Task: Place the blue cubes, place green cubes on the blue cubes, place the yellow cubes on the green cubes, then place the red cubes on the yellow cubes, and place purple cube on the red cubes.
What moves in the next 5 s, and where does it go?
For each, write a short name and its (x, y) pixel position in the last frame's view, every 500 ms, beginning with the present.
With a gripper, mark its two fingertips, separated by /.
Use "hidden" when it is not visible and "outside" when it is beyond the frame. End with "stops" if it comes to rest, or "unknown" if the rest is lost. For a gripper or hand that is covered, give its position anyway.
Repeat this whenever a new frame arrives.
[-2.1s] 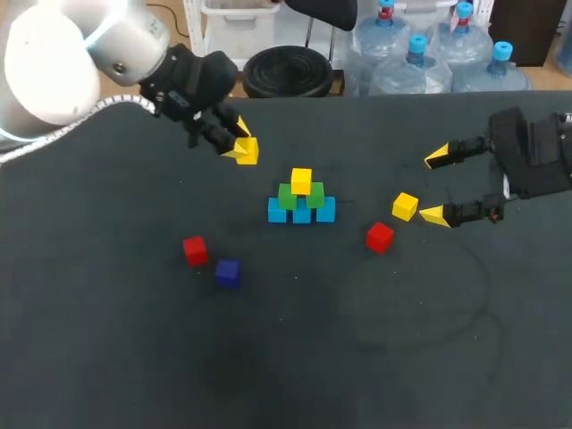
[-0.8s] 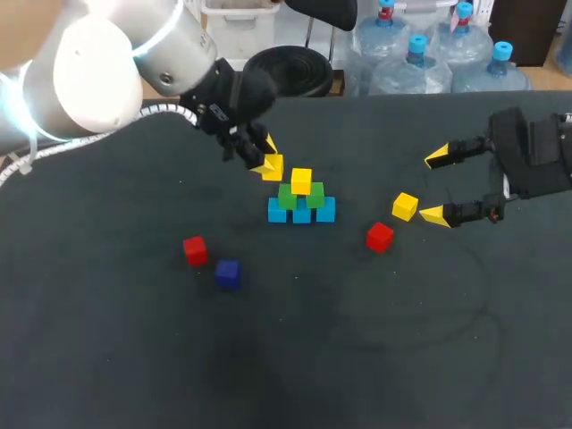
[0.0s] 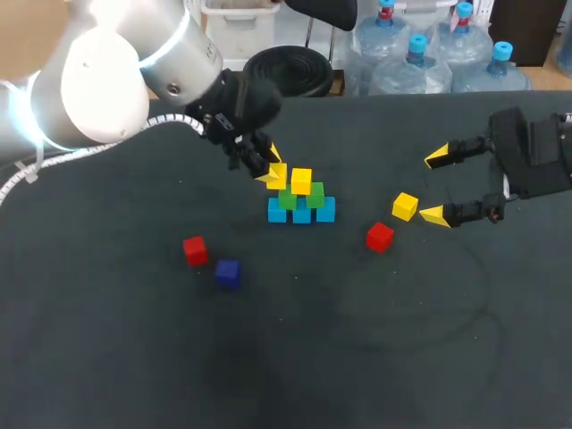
robot's left gripper: (276, 163)/(274, 177) (278, 166)/(276, 179) (279, 167)/(278, 181) (281, 168)/(279, 182) (282, 169)/(280, 182) (281, 168)/(280, 182) (281, 170)/(279, 183) (282, 169)/(281, 183) (281, 169)/(280, 182) (281, 166)/(279, 185) (282, 148)/(278, 176)

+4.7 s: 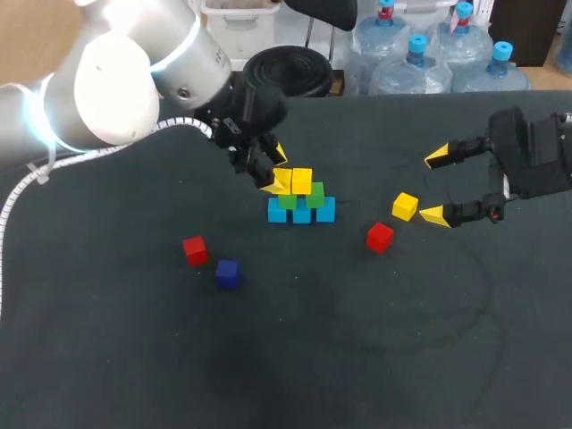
robot's left gripper: (282, 162)/(279, 187) (270, 145)/(268, 162) (256, 170)/(256, 170) (261, 181)/(261, 181) (266, 180)/(266, 181) (265, 181)/(265, 181) (267, 179)/(267, 179) (267, 179)/(267, 179) (267, 180)/(267, 180) (258, 171)/(258, 172) (239, 131)/(238, 162)

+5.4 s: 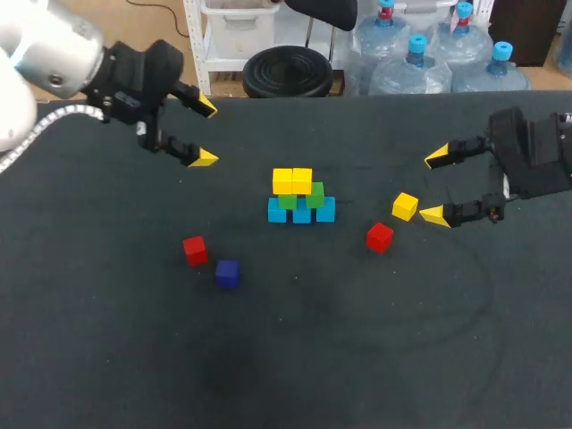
robot's left gripper: (212, 114)/(213, 158) (178, 106)/(177, 155) (177, 101)/(176, 152) stops
robot's right gripper: (424, 213)/(429, 165) (424, 213)/(429, 165) (424, 213)/(429, 165) (436, 209)/(456, 164) (417, 213)/(440, 171) (406, 216)/(428, 178) (401, 224)/(424, 188) (401, 221)/(423, 189) (399, 215)/(423, 183) (405, 207)/(418, 189) (405, 206)/(413, 194)

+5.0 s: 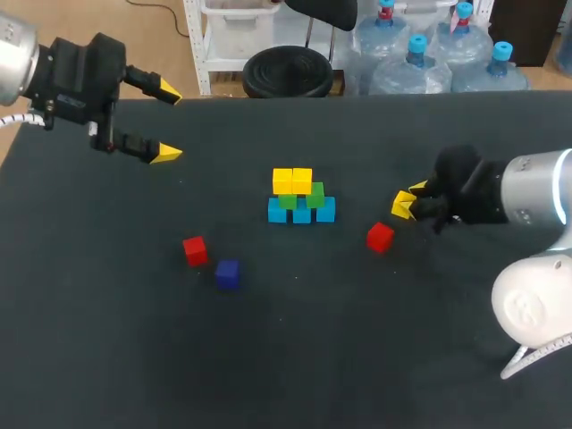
yellow cube: (404, 205) (408, 189) (408, 176) (402, 166) (401, 169) (398, 172) (390, 169) (382, 165) (371, 164) (354, 166) (342, 171)
robot's right gripper: (405, 206)/(413, 194) (404, 194)/(410, 180) (407, 178)/(412, 164) (402, 165)/(408, 152) (404, 168)/(407, 156) (404, 172)/(402, 159) (394, 164)/(391, 151) (387, 164)/(387, 151) (375, 163)/(377, 149) (357, 167)/(358, 153) (342, 171)/(344, 157)

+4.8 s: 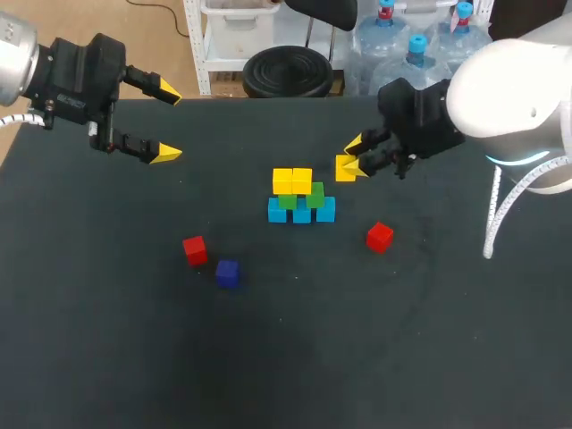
yellow cube: (346, 168) (335, 174) (329, 175) (326, 176) (324, 177) stops
robot's right gripper: (348, 168)/(349, 154) (337, 174)/(339, 160) (331, 175)/(333, 161) (328, 177)/(329, 163) (326, 177)/(327, 163) (324, 178)/(326, 165) stops

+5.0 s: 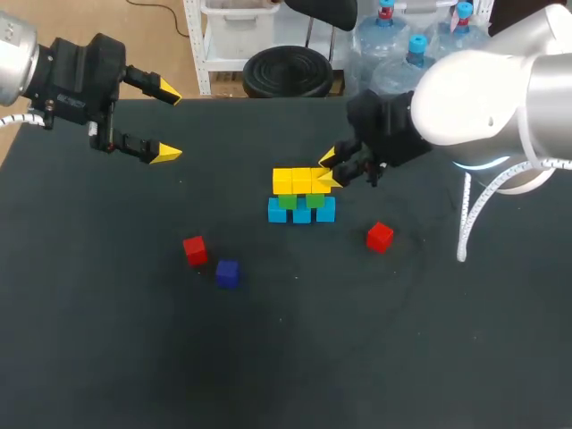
robot's right gripper: (323, 180)/(324, 167) (322, 182)/(324, 164) (322, 186)/(326, 151) (347, 171)/(350, 150) (350, 173)/(350, 173) (343, 176)/(343, 175) (339, 178)/(339, 178) stops

